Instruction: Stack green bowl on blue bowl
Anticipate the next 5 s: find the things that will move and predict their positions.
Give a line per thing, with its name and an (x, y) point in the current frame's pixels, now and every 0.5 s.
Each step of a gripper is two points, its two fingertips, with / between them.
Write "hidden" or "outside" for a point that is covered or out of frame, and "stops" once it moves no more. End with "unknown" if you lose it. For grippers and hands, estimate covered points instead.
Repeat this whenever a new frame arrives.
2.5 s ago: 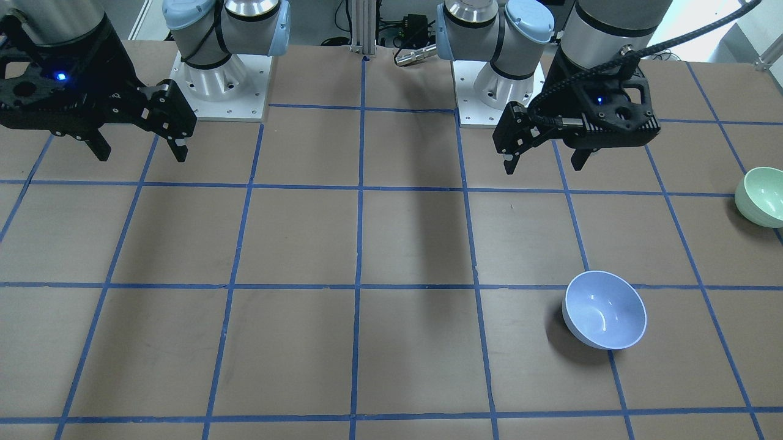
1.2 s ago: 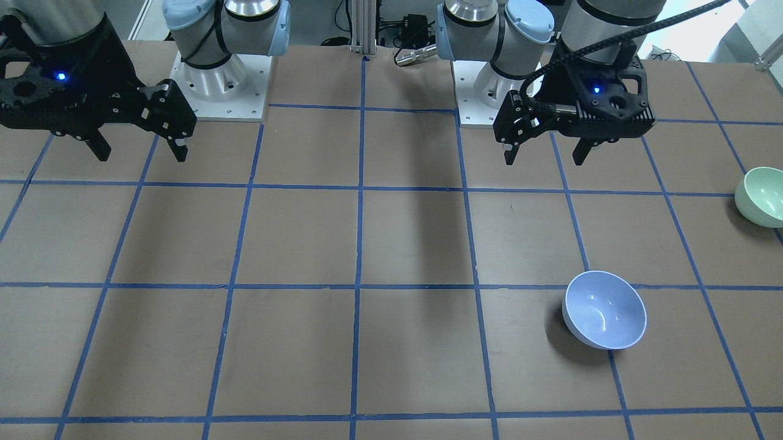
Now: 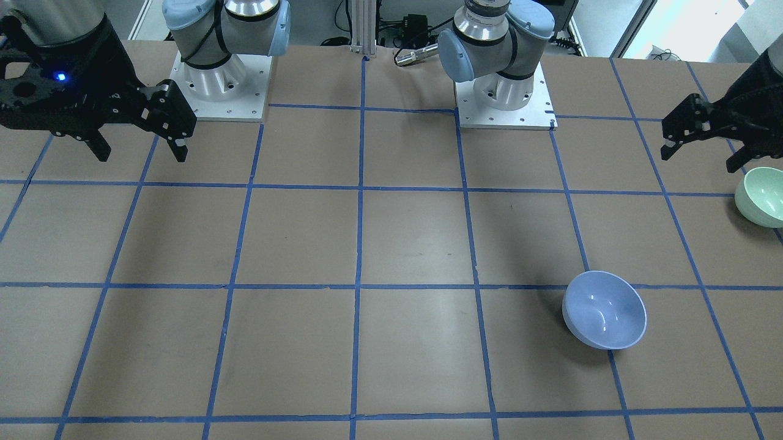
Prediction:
robot's left gripper: (724, 168)/(664, 156) (777, 168)/(719, 148) outside/(757, 138) outside/(771, 138) outside/(778, 140) outside/(780, 150) (782, 188)/(766, 156) (763, 189)/(750, 158) (756, 190)/(746, 162) (751, 181)/(749, 175) (771, 181)/(770, 179)

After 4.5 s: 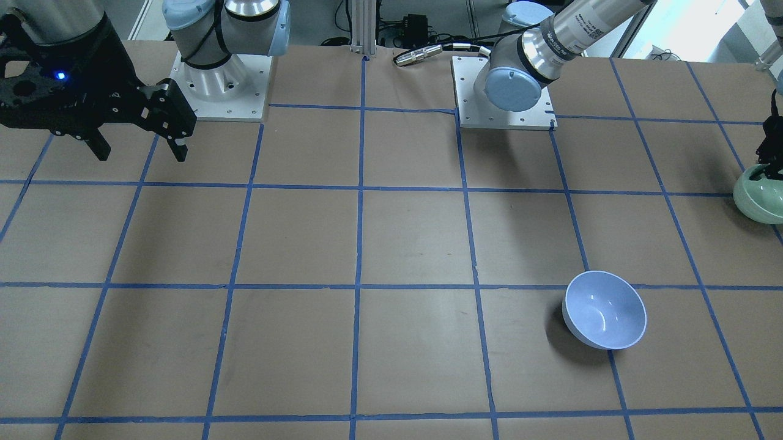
green bowl: (763, 194) hidden hidden hidden (768, 284) (722, 289) (672, 296) (621, 302) (619, 301) stops
robot's left gripper: (752, 180)/(750, 175) (772, 181)/(771, 179) outside outside (762, 251)/(760, 249) (685, 278)/(684, 276) (627, 276)/(626, 274) (606, 272)/(606, 270) (603, 271)/(602, 269) (603, 272)/(603, 270) (600, 278)/(597, 268)

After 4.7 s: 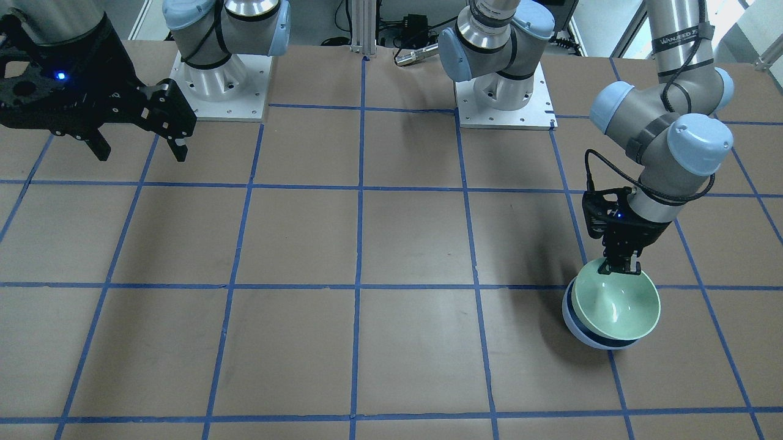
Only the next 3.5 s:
robot's left gripper: (602, 273)/(601, 270) (602, 282)/(597, 265) (630, 292)/(616, 254) (666, 264)/(633, 220) (649, 214)/(596, 175) (589, 179)/(526, 160) (558, 164)/(498, 164) (557, 153)/(497, 155)

